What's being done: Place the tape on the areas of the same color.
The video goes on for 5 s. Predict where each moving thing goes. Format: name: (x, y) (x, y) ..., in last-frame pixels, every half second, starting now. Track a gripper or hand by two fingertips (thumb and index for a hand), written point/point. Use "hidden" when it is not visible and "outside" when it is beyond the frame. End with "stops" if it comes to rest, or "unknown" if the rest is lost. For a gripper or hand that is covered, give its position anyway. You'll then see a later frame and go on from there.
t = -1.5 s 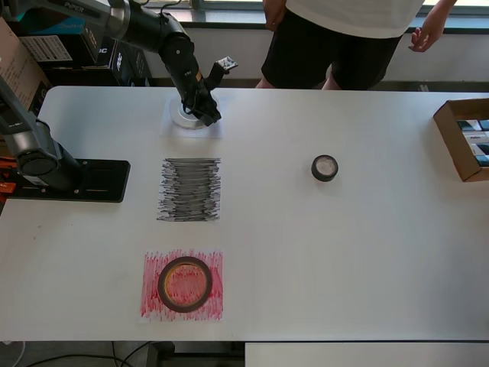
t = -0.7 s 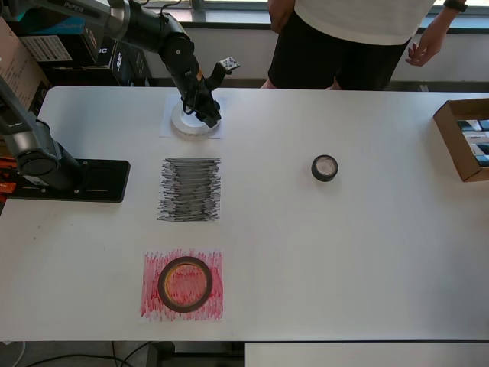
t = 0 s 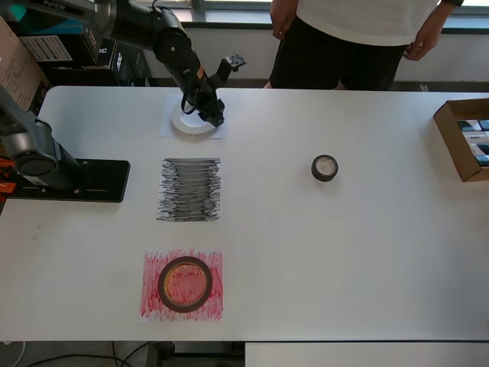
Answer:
robot's right gripper: (212, 113)/(218, 120) (216, 120)/(218, 131) (242, 135)/(240, 148) (287, 129)/(286, 142) (319, 132)/(319, 145) (325, 140)/(325, 152) (320, 157)/(318, 168) (327, 159)/(324, 169) (329, 165)/(326, 176) (325, 171)/(322, 181) (323, 176)/(321, 184)

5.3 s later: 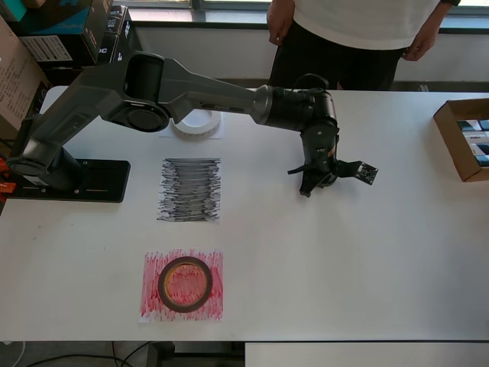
small black tape roll: (324, 174) (328, 147) (296, 126) (240, 133) (197, 148) (182, 160) (176, 168) (186, 174) (193, 182) (190, 186) (192, 187)
hand on the left: (288, 31)/(279, 44) (288, 31)/(279, 44) (288, 31)/(279, 44) (288, 30)/(279, 44) (287, 30)/(277, 44) (285, 30)/(276, 44) (289, 53)/(281, 64) (297, 87)/(291, 94) stops
hand on the right: (406, 57)/(402, 57) (406, 57)/(402, 57) (405, 57)/(402, 57) (404, 57)/(402, 60) (403, 64)/(406, 70) (404, 79)/(412, 85) (420, 90)/(433, 96) (443, 94)/(459, 101) stops
robot's right gripper: (323, 179)/(322, 181) (327, 153)/(326, 156) (300, 127)/(300, 131) (234, 145)/(233, 149) (187, 158)/(187, 161) (173, 173)/(172, 176) (174, 173)/(174, 176) (186, 181)/(186, 184) (192, 187)/(191, 191) stops

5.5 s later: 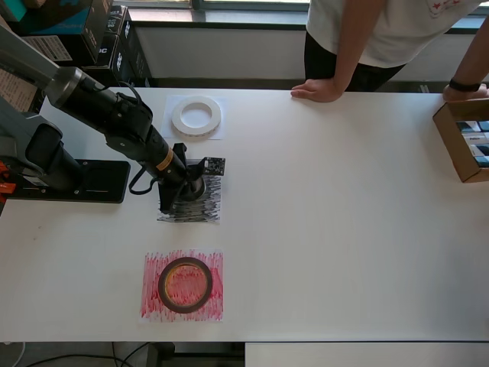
hand on the left: (295, 88)/(291, 93) (295, 88)/(291, 93) (295, 88)/(291, 93) (295, 88)/(291, 93) (295, 88)/(291, 93) (295, 88)/(291, 93) (295, 88)/(291, 93) (294, 87)/(292, 95) (280, 9)/(274, 18) outside outside
hand on the right: (444, 96)/(459, 102) (444, 96)/(459, 102) (444, 96)/(459, 102) (444, 96)/(459, 102) (444, 96)/(459, 102) (444, 96)/(459, 102) (444, 96)/(459, 102) (445, 95)/(460, 102) (427, 79)/(422, 88) outside outside
robot's right gripper: (191, 191)/(191, 194) (192, 186)/(191, 195) (211, 179)/(211, 188) (206, 117)/(208, 125) (173, 75)/(174, 75) (133, 93)/(133, 93) (103, 78)/(103, 78) (104, 95)/(104, 95) (120, 96)/(119, 96) (123, 98)/(123, 99) (132, 116)/(132, 116)

